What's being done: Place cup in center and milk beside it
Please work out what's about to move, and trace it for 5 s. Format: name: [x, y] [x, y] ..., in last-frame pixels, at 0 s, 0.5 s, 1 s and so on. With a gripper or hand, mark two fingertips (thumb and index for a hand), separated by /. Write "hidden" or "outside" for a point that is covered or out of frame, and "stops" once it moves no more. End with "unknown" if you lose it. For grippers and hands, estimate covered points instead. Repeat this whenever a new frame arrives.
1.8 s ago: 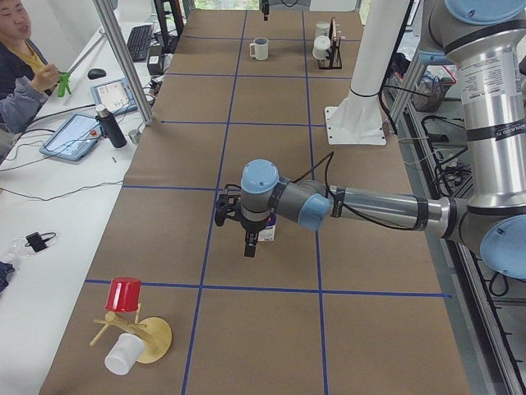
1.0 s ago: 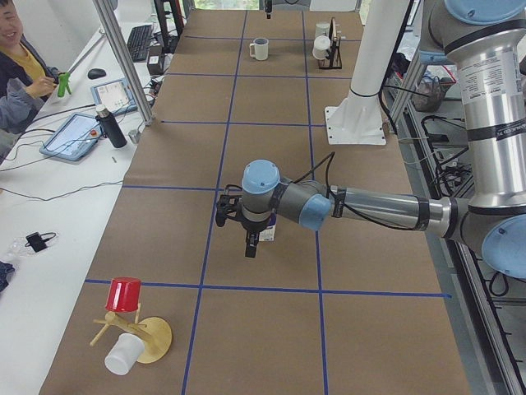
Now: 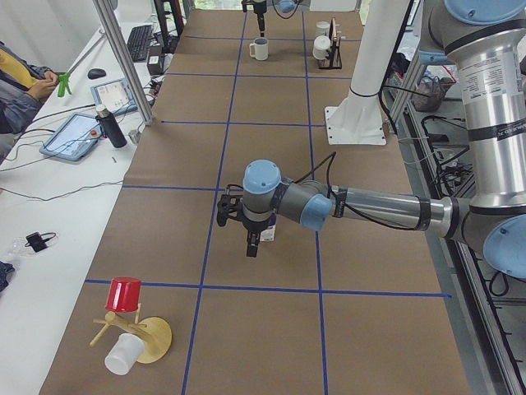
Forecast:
white mug: [260, 49] [256, 56] [253, 62] [250, 69] [238, 91] [226, 112] stops
robot's left gripper: [251, 254]/[255, 228] [251, 252]/[255, 226] [251, 251]/[255, 225] [251, 250]/[255, 225] [249, 249]/[254, 224] [248, 248]/[253, 223] [250, 236]/[252, 211] [259, 216]/[258, 193] [263, 220]/[263, 198] [264, 221]/[264, 201] [261, 212]/[261, 201]
robot's right gripper: [263, 42]/[262, 35] [259, 50]/[258, 44] [258, 49]/[258, 49] [249, 75]/[249, 74] [236, 100]/[237, 100] [231, 109]/[231, 108] [230, 110]/[232, 106] [233, 82]/[238, 75] [241, 66]/[245, 59] [242, 64]/[247, 58] [243, 59]/[248, 53]

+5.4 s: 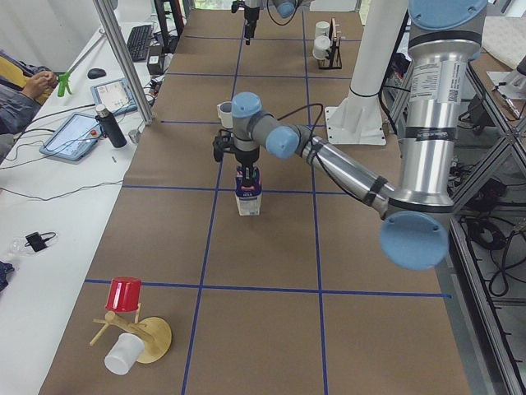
blue and white milk carton: [248, 192] [244, 129] [243, 120] [242, 118] hidden hidden hidden hidden [242, 118] stops
person's hand: [45, 77]/[50, 81] [45, 77]/[50, 81] [45, 77]/[50, 81] [44, 77]/[50, 81] [44, 77]/[49, 81] [44, 76]/[49, 80] [42, 75]/[47, 79] [40, 73]/[45, 78] [38, 72]/[44, 77] stops
robot's left gripper: [243, 177]/[244, 167] [242, 119]/[242, 112] [243, 112]/[244, 105] [241, 111]/[243, 101] [245, 127]/[250, 112] [240, 186]/[250, 169] [240, 230]/[251, 209] [241, 227]/[248, 204] [242, 219]/[249, 196] [243, 216]/[249, 194] [242, 209]/[249, 186]
robot's right gripper: [251, 48]/[254, 41] [258, 39]/[260, 32] [259, 39]/[261, 31] [259, 39]/[260, 31] [259, 38]/[260, 30] [258, 33]/[259, 26] [263, 28]/[262, 22] [263, 26]/[261, 19] [264, 23]/[263, 16] stops

